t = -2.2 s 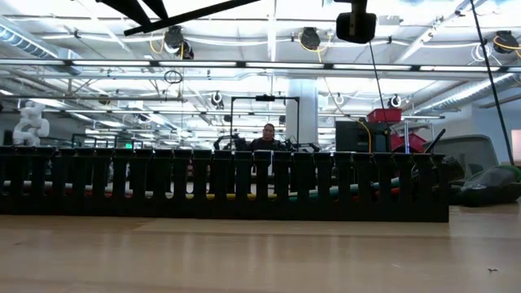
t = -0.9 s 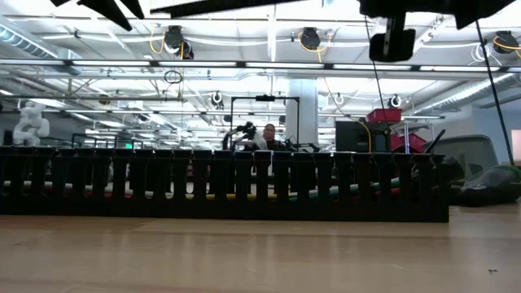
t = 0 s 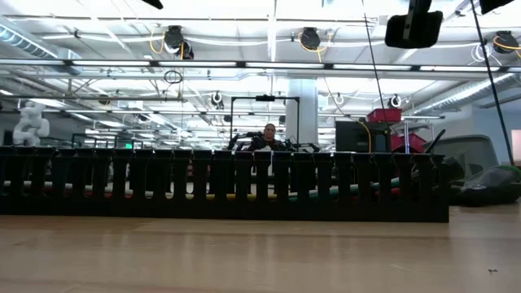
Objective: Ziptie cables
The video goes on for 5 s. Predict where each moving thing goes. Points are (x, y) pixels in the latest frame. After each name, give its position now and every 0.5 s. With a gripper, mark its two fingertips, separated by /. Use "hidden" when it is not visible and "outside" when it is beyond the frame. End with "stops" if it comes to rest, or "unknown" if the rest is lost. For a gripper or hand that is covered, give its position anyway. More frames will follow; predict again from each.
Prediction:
long black cable duct cover: hidden hidden hidden hidden hidden hidden hidden (231, 1) (240, 58) (246, 113) (258, 130)
robot's left gripper: outside/(164, 9) outside/(150, 5) outside/(155, 2) outside outside/(170, 6) outside/(173, 3) outside (161, 16)/(160, 17) (174, 45)/(174, 46) (162, 95)/(162, 95) (210, 129)/(209, 129)
robot's right gripper: outside outside outside outside outside outside outside outside/(313, 14) outside outside (327, 42)/(321, 51)

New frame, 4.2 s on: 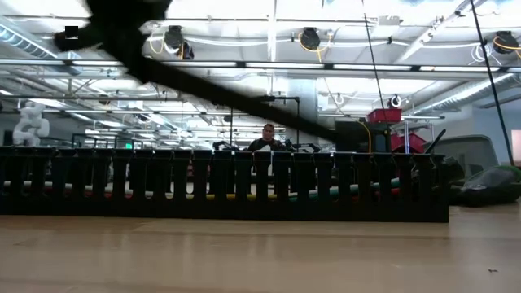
long black cable duct cover: (240, 104) (252, 121) (263, 138) (273, 151) (276, 149) (279, 148) stops
robot's left gripper: (148, 80)/(147, 80) (190, 112)/(189, 112) (210, 149)/(210, 149) (216, 148)/(216, 148) (221, 147)/(221, 148) (228, 144)/(228, 145) (229, 142)/(229, 142) (230, 140)/(230, 141) (230, 142)/(230, 142) stops
robot's right gripper: outside (360, 5)/(355, 15) (318, 73)/(309, 82) (291, 132)/(286, 135) (289, 125)/(281, 137) (282, 140)/(275, 151) (281, 144)/(276, 153) (284, 153)/(278, 162) (292, 147)/(286, 160) (285, 131)/(278, 146) (285, 146)/(281, 162)

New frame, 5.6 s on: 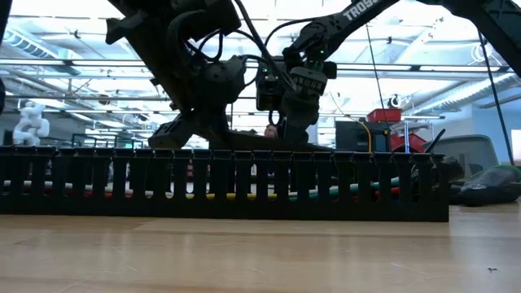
long black cable duct cover: (285, 152) (288, 143) hidden hidden hidden hidden hidden hidden hidden (273, 141) (272, 126)
black fabric bundle: (487, 186) (487, 186) (505, 190) (502, 190) (502, 190) (502, 190) (502, 190) (494, 191) (486, 192) stops
robot's left gripper: (231, 143)/(229, 146) (229, 111)/(227, 115) (203, 62)/(203, 66) (179, 26)/(181, 26) (186, 65)/(186, 62) (199, 107)/(198, 98) (195, 159)/(197, 155) (183, 216)/(183, 218) (189, 199)/(189, 199) (208, 92)/(208, 92) (207, 78)/(207, 78)
robot's right gripper: (286, 148)/(283, 160) (279, 145)/(277, 151) (278, 151)/(277, 157) (278, 133)/(277, 139) (311, 53)/(311, 61) (384, 40)/(381, 46) (398, 43)/(394, 49) (391, 40)/(389, 47) (380, 32)/(379, 39) (368, 30)/(366, 37) (339, 100)/(337, 104)

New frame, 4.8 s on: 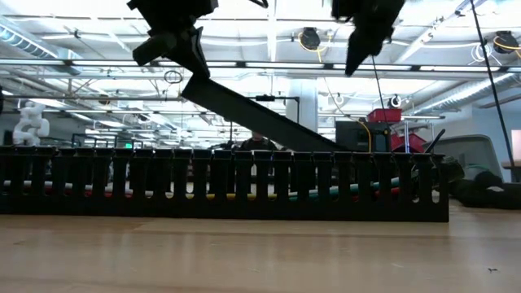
long black cable duct cover: (273, 126) (271, 126) (269, 125) (289, 124) (303, 106) (278, 62) (284, 46) (287, 38) (286, 33) stops
robot's left gripper: (207, 78)/(207, 78) (207, 78)/(207, 78) (204, 75)/(204, 75) (204, 72)/(204, 72) (184, 26)/(184, 26) outside outside (178, 19)/(179, 15) outside outside outside
robot's right gripper: (349, 70)/(347, 75) (321, 119)/(319, 122) (311, 145)/(310, 147) (313, 150)/(313, 150) (334, 115)/(334, 115) (321, 70)/(321, 70) (317, 56)/(317, 56) (329, 48)/(329, 48) (329, 63)/(329, 63) stops

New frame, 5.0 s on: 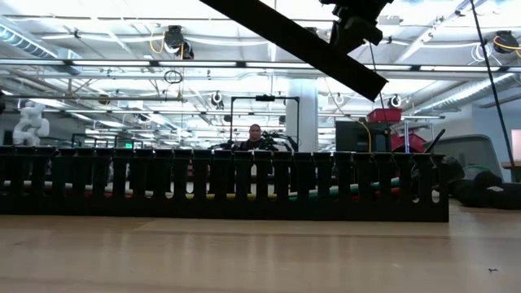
long black cable duct cover: (285, 33) (286, 32) (261, 59) (240, 93) (241, 108) (251, 107) (260, 105) (262, 103) (263, 102) (260, 102) (258, 103)
robot's left gripper: outside outside (213, 7)/(213, 7) (182, 48)/(182, 48) (183, 59)/(183, 59) (195, 59)/(195, 59) (196, 56)/(196, 56) stops
robot's right gripper: (328, 62)/(328, 62) (325, 60)/(325, 60) (313, 46)/(316, 43) (319, 30)/(325, 36) (310, 68)/(310, 79) (281, 106)/(278, 115) (272, 94)/(265, 104) (282, 111)/(272, 122) (288, 121)/(275, 133) (285, 123)/(275, 134) (280, 125)/(271, 133)

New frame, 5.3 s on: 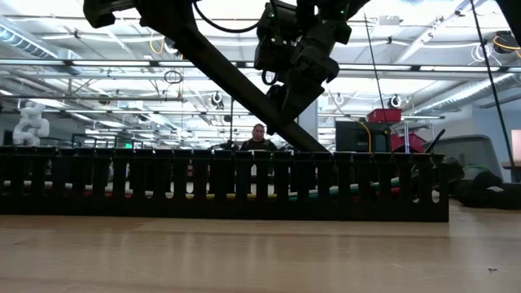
long black cable duct cover: (256, 103) (257, 103) (258, 99) (260, 109) (275, 123) (291, 98) (309, 101) (328, 103) (346, 106) (342, 117) (322, 125)
robot's left gripper: (199, 54)/(197, 54) (200, 54)/(198, 54) (203, 49)/(201, 50) (197, 47)/(180, 52) (166, 27)/(149, 30) (143, 28)/(135, 27) (131, 53)/(126, 53) (144, 69)/(139, 59) (101, 66)/(100, 50) (71, 71)/(68, 59) (69, 69)/(69, 54)
robot's right gripper: (278, 126)/(269, 132) (279, 126)/(271, 131) (279, 124)/(270, 130) (275, 124)/(268, 130) (285, 134)/(281, 138) (280, 98)/(281, 106) (349, 42)/(343, 57) (383, 49)/(373, 67) (386, 123)/(364, 127) (368, 134)/(359, 139) (348, 145)/(337, 147)

